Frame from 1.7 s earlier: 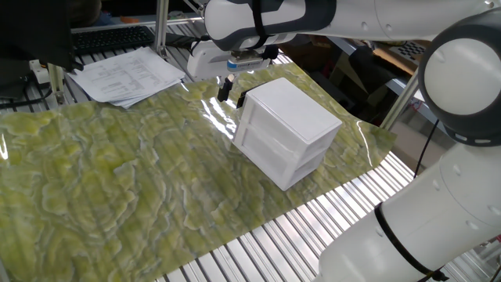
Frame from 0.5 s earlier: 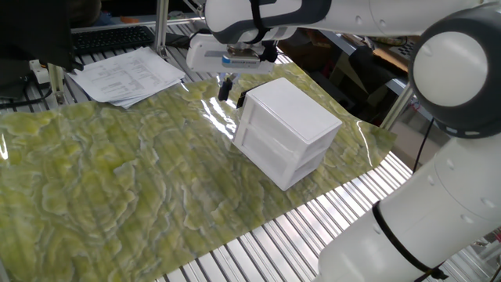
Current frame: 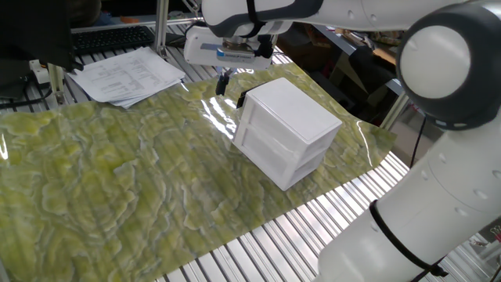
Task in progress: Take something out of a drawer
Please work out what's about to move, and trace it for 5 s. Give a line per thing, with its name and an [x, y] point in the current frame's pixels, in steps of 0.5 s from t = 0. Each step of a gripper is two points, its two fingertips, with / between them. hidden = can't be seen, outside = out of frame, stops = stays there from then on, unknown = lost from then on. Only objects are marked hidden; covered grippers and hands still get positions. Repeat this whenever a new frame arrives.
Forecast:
gripper: [220, 93]/[220, 93] [222, 91]/[222, 91] [226, 85]/[226, 85] [229, 83]/[229, 83] stops

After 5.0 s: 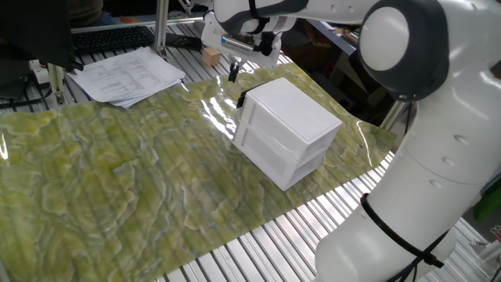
gripper: [232, 81]/[232, 81] [235, 79]/[235, 79] [239, 76]/[239, 76] [242, 76]/[242, 76] [244, 77]/[244, 77] [245, 77]/[245, 77] [245, 77]/[245, 77] [245, 77]/[245, 77] [256, 83]/[234, 71] stops

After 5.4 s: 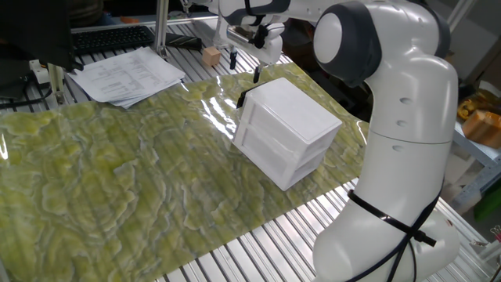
white plastic drawer with black handle: [287, 120] [287, 120] [287, 120] [287, 120] [287, 120] [287, 120] [285, 118] [283, 117] [281, 115] [279, 113] [275, 111]
gripper: [254, 81]/[234, 70] [255, 82]/[234, 71] [255, 82]/[234, 73] [257, 87]/[235, 78] [258, 89]/[236, 81] [256, 91]/[235, 82] [255, 89]/[233, 80] [252, 85]/[231, 76] [252, 85]/[231, 76] [250, 83]/[229, 75] [247, 80]/[226, 71]

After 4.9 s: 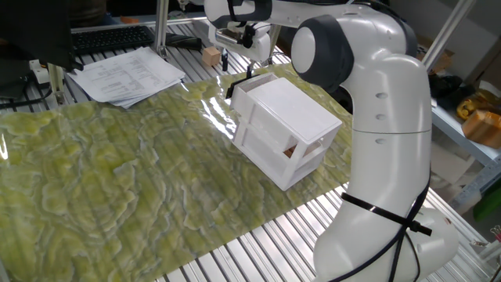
gripper: [247, 80]/[226, 71] [244, 78]/[223, 69] [242, 77]/[222, 68] [239, 73]/[219, 64] [238, 72]/[218, 63] [237, 71]/[217, 62] [241, 64]/[219, 56] [246, 58]/[222, 51] [248, 58]/[223, 52] [255, 54]/[229, 51] [260, 53]/[233, 52]

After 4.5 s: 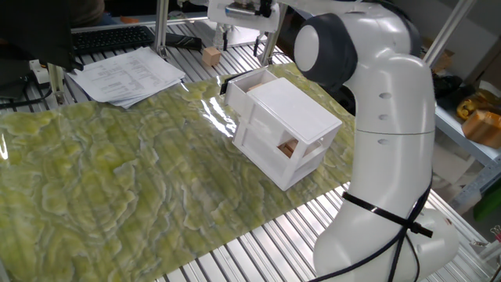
gripper: [253, 55]/[227, 51] [259, 53]/[232, 51] [262, 54]/[236, 55] [264, 56]/[239, 59] [266, 61]/[243, 66] [267, 67]/[246, 73] [267, 69]/[246, 74] [268, 76]/[247, 82] [268, 81]/[247, 87] stops

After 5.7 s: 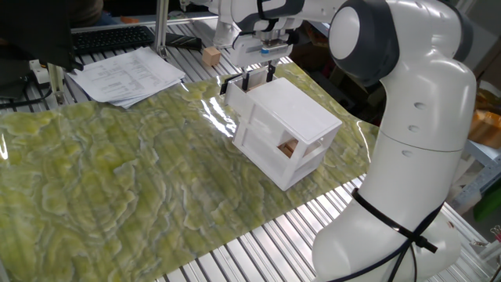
gripper: [267, 83]/[246, 89] [268, 85]/[247, 91] [272, 89]/[252, 96] [273, 93]/[253, 100] [273, 94]/[253, 101] [273, 94]/[253, 101] [273, 94]/[253, 101] [269, 92]/[256, 97] [267, 87]/[254, 92] [267, 83]/[253, 87] [266, 81]/[252, 85]

